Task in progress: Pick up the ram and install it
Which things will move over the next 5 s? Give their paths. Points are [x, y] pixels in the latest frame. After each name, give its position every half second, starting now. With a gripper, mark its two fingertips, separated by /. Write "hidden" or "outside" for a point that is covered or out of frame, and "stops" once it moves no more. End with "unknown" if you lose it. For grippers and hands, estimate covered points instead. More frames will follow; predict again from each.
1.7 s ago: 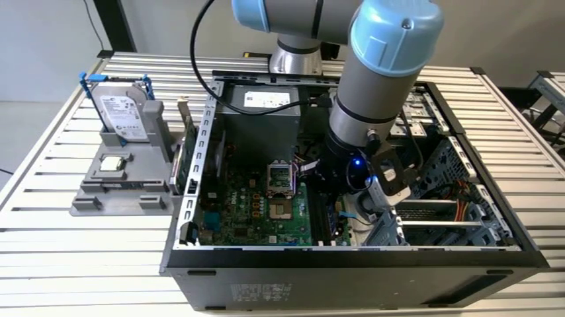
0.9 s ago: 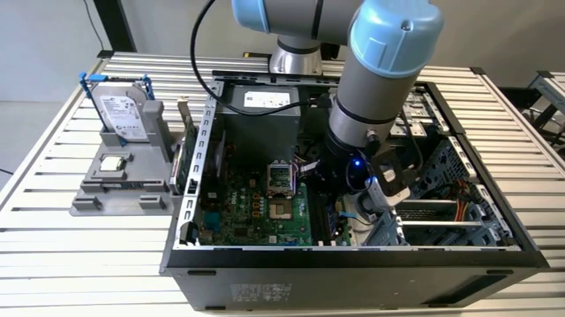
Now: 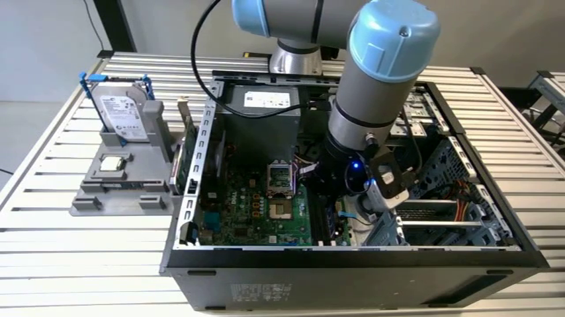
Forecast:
gripper: [342, 202]/[316, 201] [355, 199]/[306, 198] [358, 191]/[308, 190] [360, 187]/[309, 186] [333, 191]/[333, 191] stops

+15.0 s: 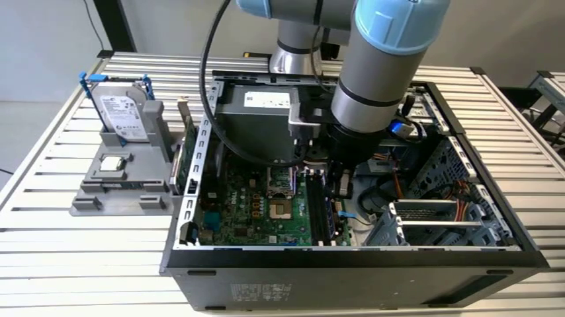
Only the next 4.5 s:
gripper: [329, 195]/[329, 195] [328, 195]/[328, 195] [326, 196]/[326, 196] [327, 191]/[327, 191] [330, 183]/[330, 183] [331, 181]/[331, 181] [333, 183]/[333, 183] stops

